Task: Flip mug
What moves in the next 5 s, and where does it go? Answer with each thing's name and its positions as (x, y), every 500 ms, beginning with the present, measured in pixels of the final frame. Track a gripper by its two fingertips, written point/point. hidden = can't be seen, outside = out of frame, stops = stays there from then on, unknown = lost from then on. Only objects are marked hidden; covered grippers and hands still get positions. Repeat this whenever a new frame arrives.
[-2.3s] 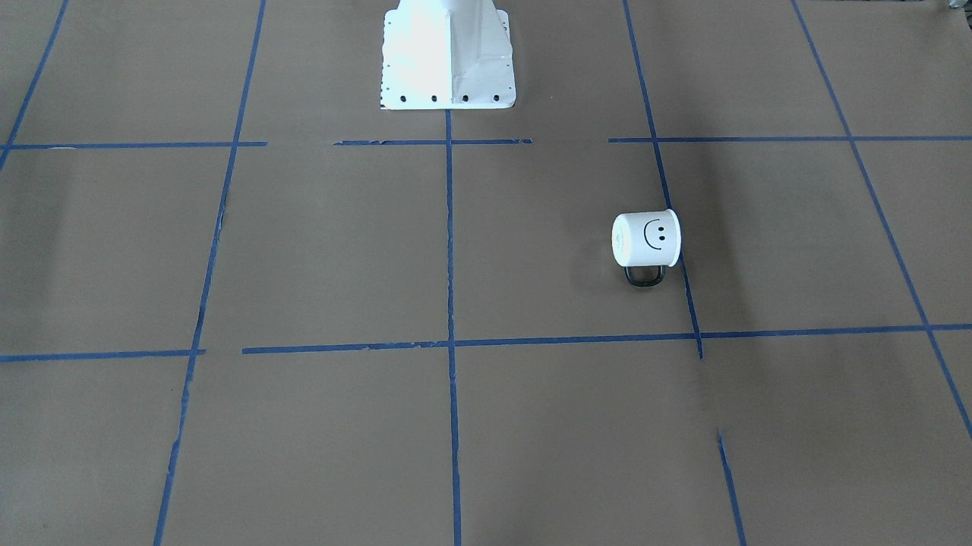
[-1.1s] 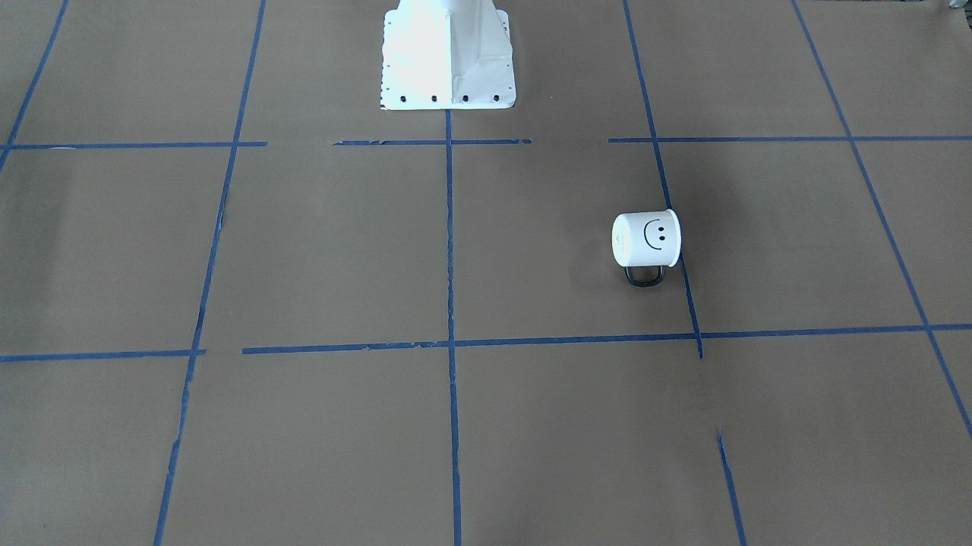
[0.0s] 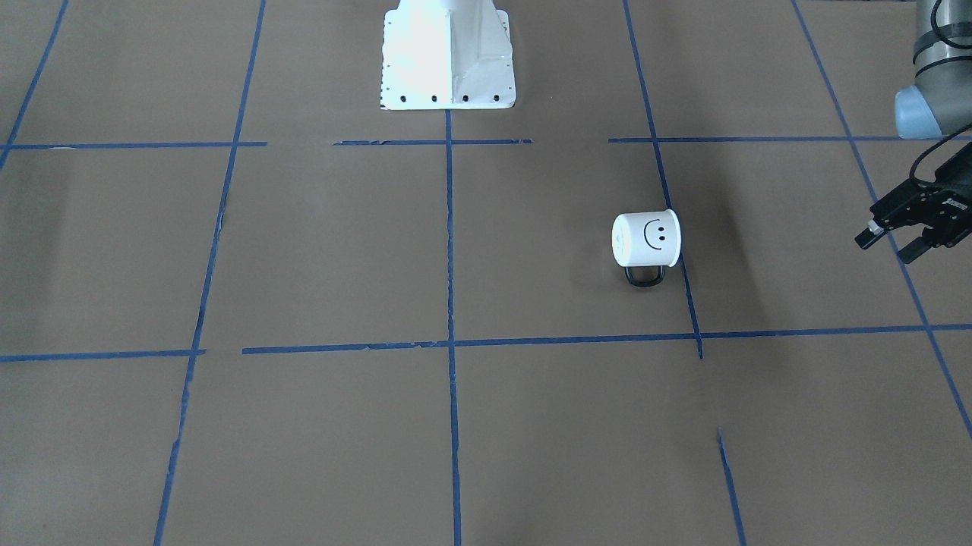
robot's left gripper: (900, 259)/(860, 245) (858, 246)/(828, 229) (811, 237)/(787, 217) (752, 241)/(734, 219) (706, 244)/(688, 224) (699, 247)/(681, 228) (687, 247)/(669, 229) (668, 243)/(649, 224) (658, 240)/(639, 221) (653, 238)/(634, 220) (648, 237)/(632, 221)

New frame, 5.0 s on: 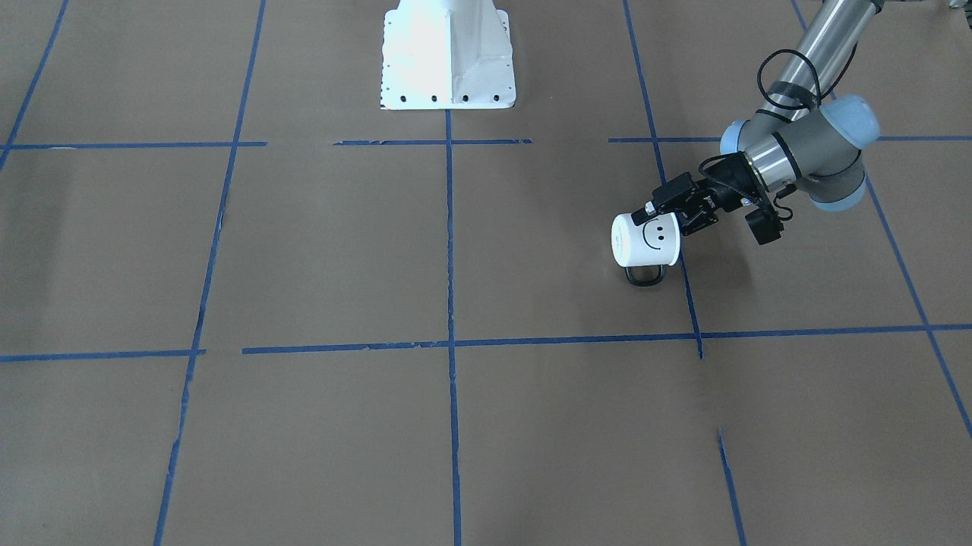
white smiley mug: (646, 243) (643, 243) (638, 241) (631, 238) (618, 234) (591, 225) (565, 216) (529, 215) (489, 223) (461, 227) (445, 228)
robot's left gripper: (649, 238)/(632, 221) (643, 235)/(630, 221) (638, 231)/(626, 219) (630, 224)/(623, 217) (618, 216)/(616, 214) (604, 202)/(602, 201) (566, 194)/(564, 193) (512, 193)/(509, 192) (459, 202)/(455, 202) (419, 208)/(414, 207) (418, 216)/(414, 216)

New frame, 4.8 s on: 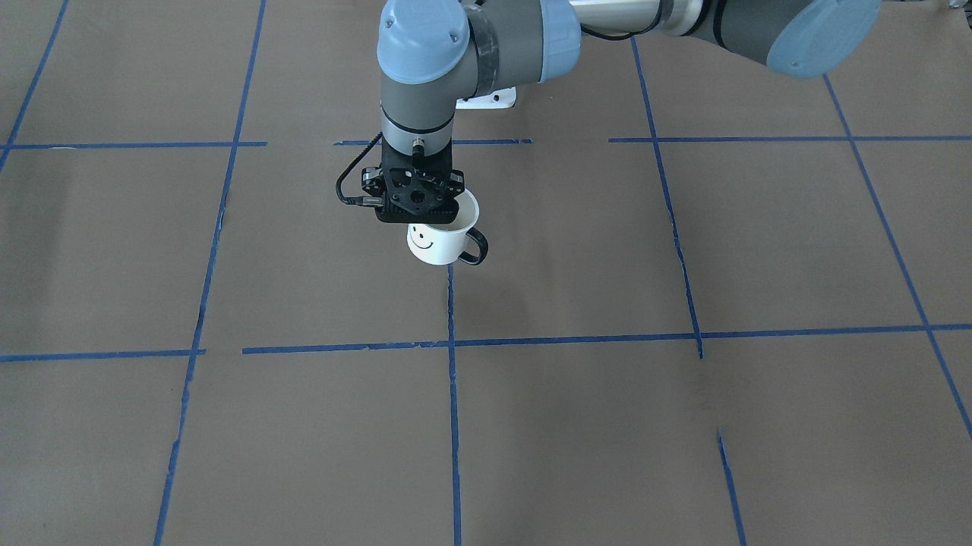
robot's left gripper: (415, 217)/(411, 217) (423, 210)/(419, 210) (426, 208)/(422, 208) (428, 211)/(424, 211) (429, 213)/(425, 212) (449, 212)/(404, 209) (462, 204)/(405, 198) (514, 200)/(452, 188) (634, 240)/(569, 219) (782, 270)/(711, 248) (908, 322)/(833, 304)

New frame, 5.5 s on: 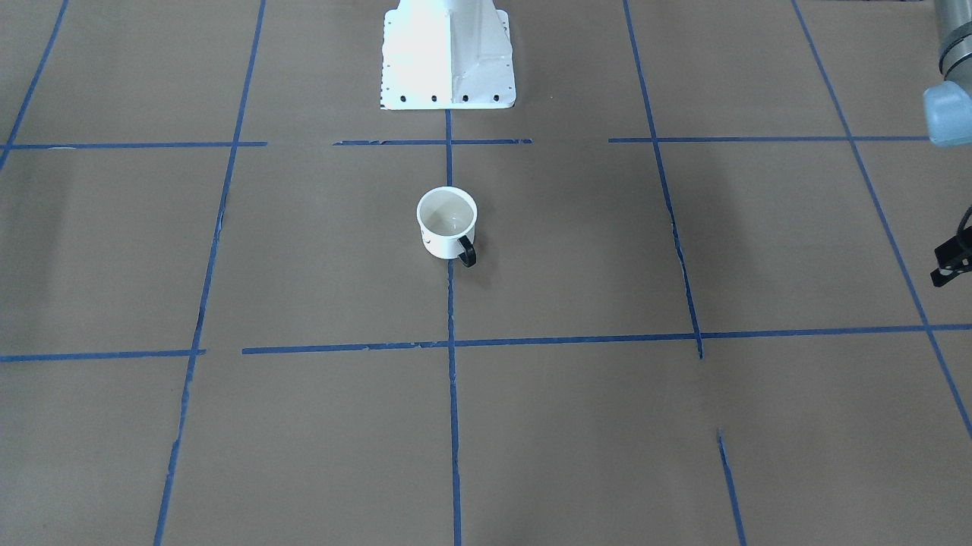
robot's left gripper: outside/(937, 281) outside outside stops

